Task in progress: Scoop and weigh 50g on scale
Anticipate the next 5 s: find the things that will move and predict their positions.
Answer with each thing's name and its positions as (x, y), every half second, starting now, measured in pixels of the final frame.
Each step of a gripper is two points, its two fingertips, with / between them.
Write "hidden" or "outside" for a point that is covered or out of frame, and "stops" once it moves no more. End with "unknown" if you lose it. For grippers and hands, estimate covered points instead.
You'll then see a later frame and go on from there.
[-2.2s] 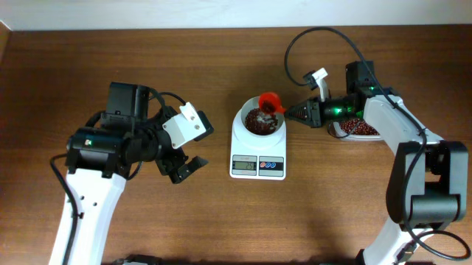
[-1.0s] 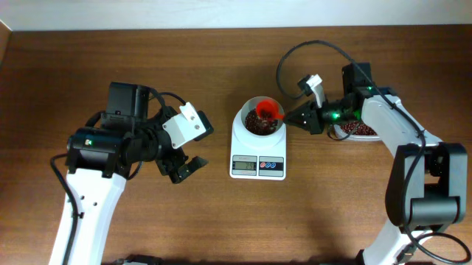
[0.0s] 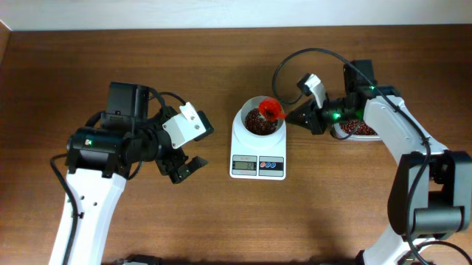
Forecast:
red measuring scoop: (282, 115) (280, 117) (276, 116) (276, 113) (285, 104) (303, 104) (364, 117) (369, 122) (383, 126) (359, 124) (307, 119)
robot's right gripper: (287, 118)/(287, 118) (284, 123)/(285, 122) (285, 118)/(285, 118) (285, 114)/(285, 114) (289, 105)/(289, 105) (317, 97)/(317, 97) (375, 126)/(376, 126) (359, 128)/(359, 128) (387, 129)/(387, 129) (375, 119)/(375, 119) (295, 112)/(295, 112)

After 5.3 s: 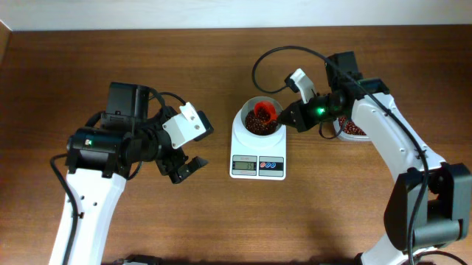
red measuring scoop: (276, 116) (279, 115) (281, 114) (279, 115) (275, 118) (278, 117) (280, 116) (322, 118) (363, 119) (379, 122) (377, 127)
robot's right gripper: (279, 119)/(279, 119) (280, 116)/(280, 116) (282, 116)/(283, 116) (280, 119)/(280, 118) (274, 123)/(274, 123) (275, 117)/(275, 117) (282, 118)/(282, 118) (283, 117)/(283, 117) (381, 108)/(382, 108) (380, 130)/(380, 130) (368, 131)/(368, 131)

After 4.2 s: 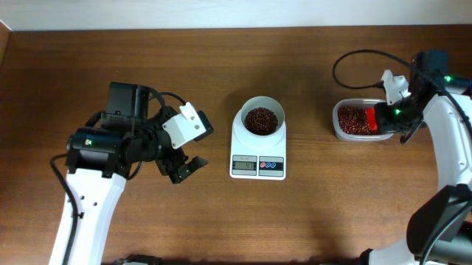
red measuring scoop: (380, 120) (378, 124) (370, 126) (340, 116) (300, 116) (281, 116) (282, 114) (281, 115) (285, 113) (317, 109) (368, 116)
robot's right gripper: (379, 126)/(380, 126) (372, 131)/(372, 131) (378, 129)/(378, 129) (368, 114)/(368, 114) (289, 115)/(289, 115) (284, 116)/(284, 116) (284, 115)/(284, 115) (283, 116)/(283, 116) (277, 118)/(277, 118) (325, 104)/(325, 104) (380, 120)/(381, 120)

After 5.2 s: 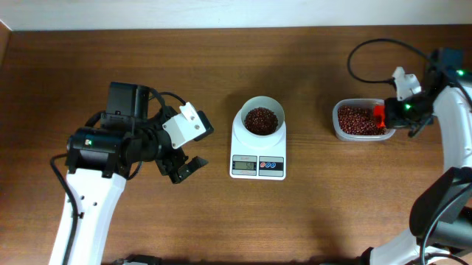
red measuring scoop: (388, 119) (420, 132) (395, 156) (355, 183) (357, 181) (358, 186) stops
robot's right gripper: (385, 122)/(385, 122) (406, 121)/(406, 121) (360, 183)/(360, 183) (353, 184)/(354, 185) (356, 182)/(365, 190) (361, 184)/(379, 212) (377, 168)/(401, 190) (370, 173)/(396, 192) (338, 168)/(371, 164) (330, 169)/(367, 158) (336, 160)/(374, 154)

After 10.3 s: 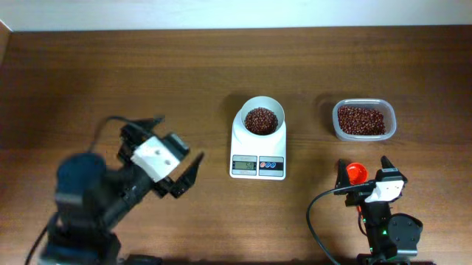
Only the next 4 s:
robot's left gripper: (170, 121)/(206, 157) (141, 151)/(182, 159) (142, 155)/(181, 162) (138, 159)/(177, 163) stops

